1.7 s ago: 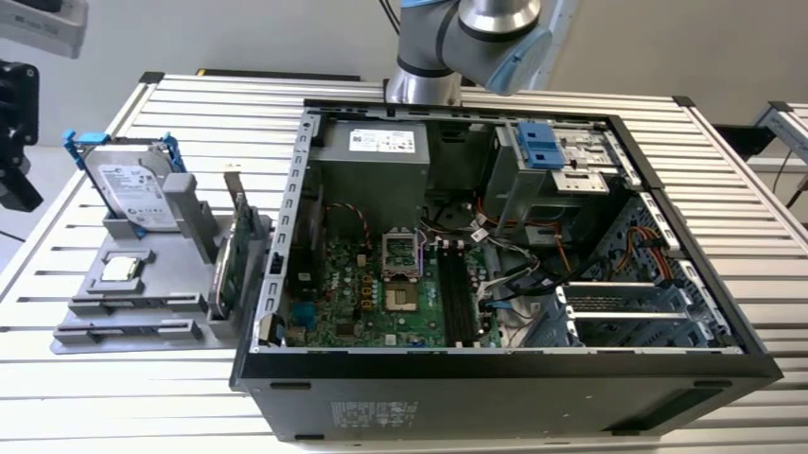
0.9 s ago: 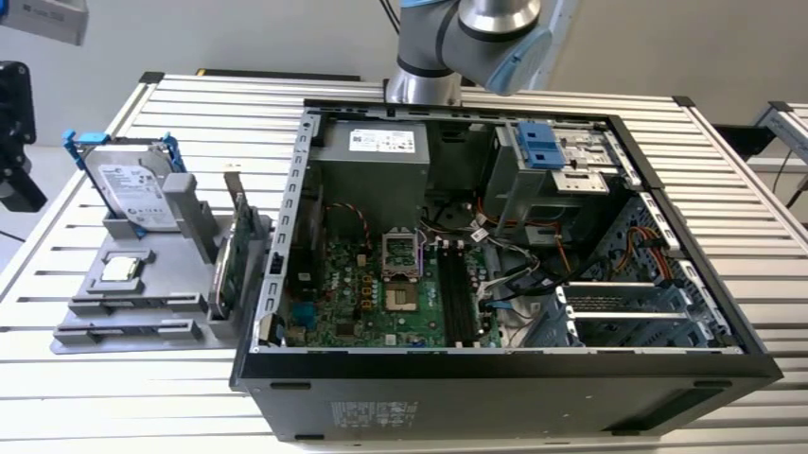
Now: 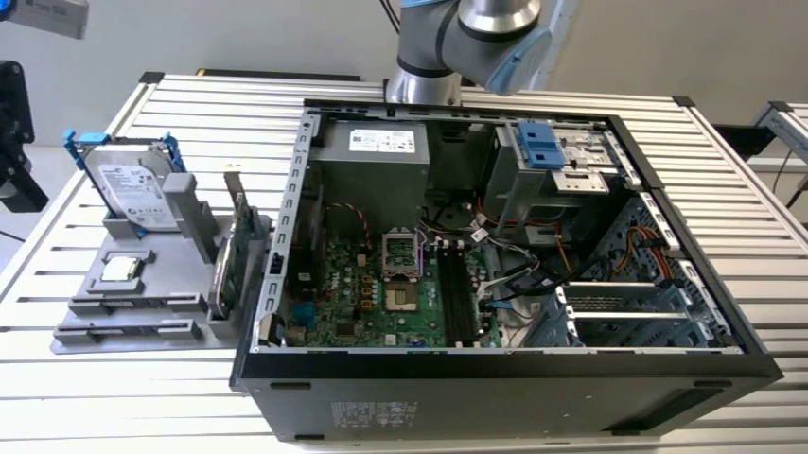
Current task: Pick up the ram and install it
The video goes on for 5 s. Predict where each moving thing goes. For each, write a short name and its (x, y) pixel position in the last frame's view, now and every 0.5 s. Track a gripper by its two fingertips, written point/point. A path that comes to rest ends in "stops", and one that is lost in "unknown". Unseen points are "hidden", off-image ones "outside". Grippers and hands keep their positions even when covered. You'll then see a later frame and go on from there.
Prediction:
gripper: (29, 205)/(29, 205) (29, 205)/(29, 205) (29, 205)/(29, 205) (43, 156)/outside (42, 156)/outside (43, 157)/outside (45, 161)/outside (48, 165)/outside (50, 168)/(2, 247) (53, 171)/(5, 250) (55, 174)/(8, 253)

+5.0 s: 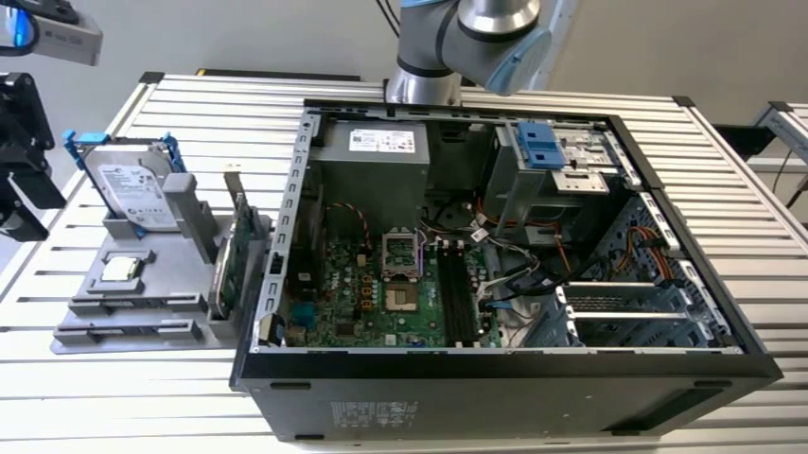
gripper: (55, 174)/(8, 253) (57, 176)/(11, 256) (58, 179)/(13, 258) (60, 182)/(16, 261) (62, 185)/(18, 263) (64, 187)/(21, 266) (66, 190)/(23, 268) (68, 193)/(25, 271) (70, 195)/(28, 273) (71, 198)/(30, 276) (73, 201)/(32, 279)

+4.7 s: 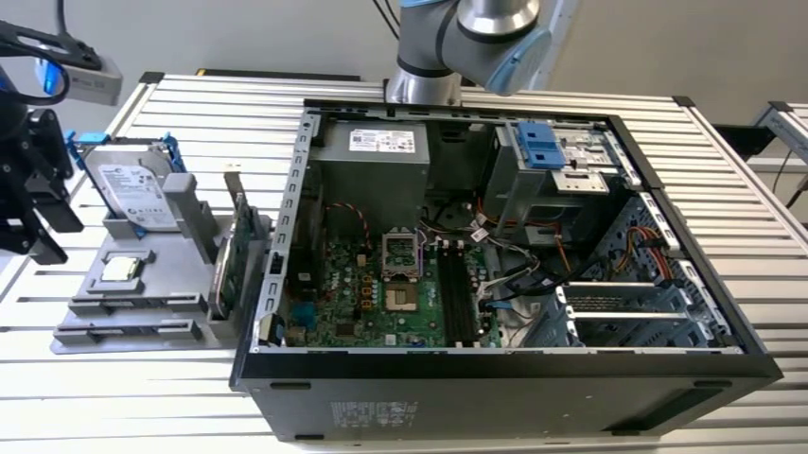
gripper: (72, 199)/(31, 277) (74, 202)/(33, 280) (75, 206)/(35, 283) (77, 209)/(37, 286) (79, 212)/(39, 289) (80, 215)/(40, 292) (82, 218)/(42, 294) (84, 221)/(45, 297) (87, 224)/(49, 300) (93, 228)/(56, 304) (93, 231)/(56, 306)

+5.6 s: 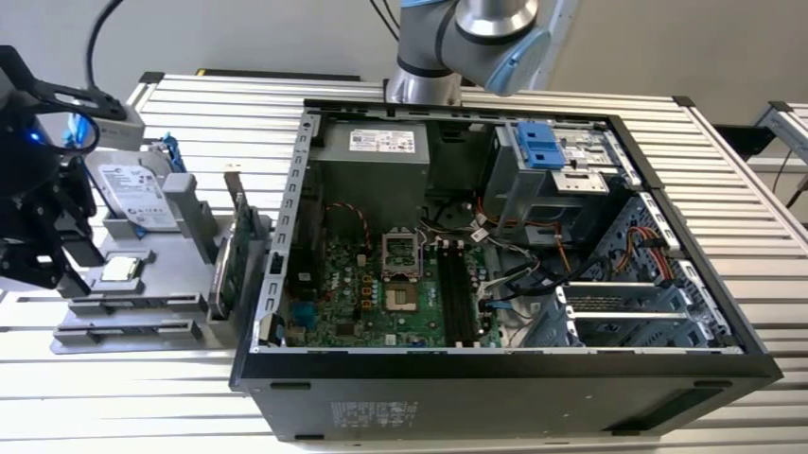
gripper: (94, 236)/(57, 310) (95, 237)/(58, 312) (96, 239)/(60, 313) (97, 240)/(61, 314) (98, 241)/(62, 316) (99, 243)/(63, 317) (101, 246)/(66, 320) (103, 248)/(68, 322) (106, 252)/(71, 325) (109, 256)/(76, 329) (111, 256)/(80, 329)

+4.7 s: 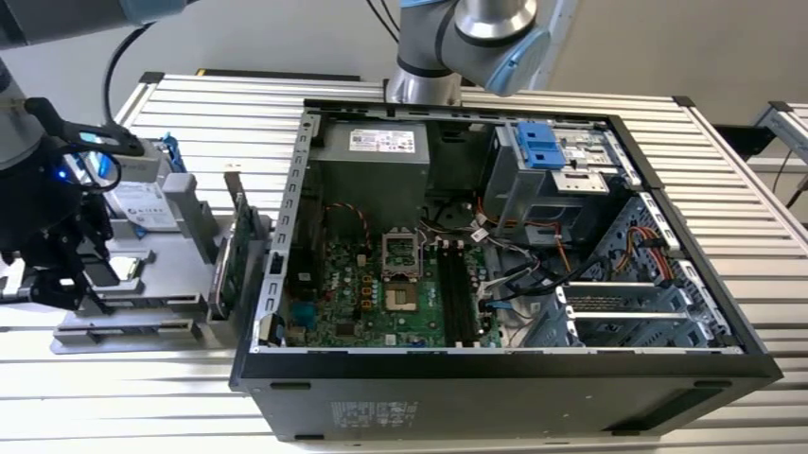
gripper: (110, 257)/(78, 330) (112, 256)/(81, 329) (113, 258)/(81, 331) (115, 260)/(82, 332) (116, 261)/(84, 334) (118, 264)/(86, 336) (119, 266)/(88, 338) (121, 268)/(90, 340) (122, 270)/(93, 342) stops

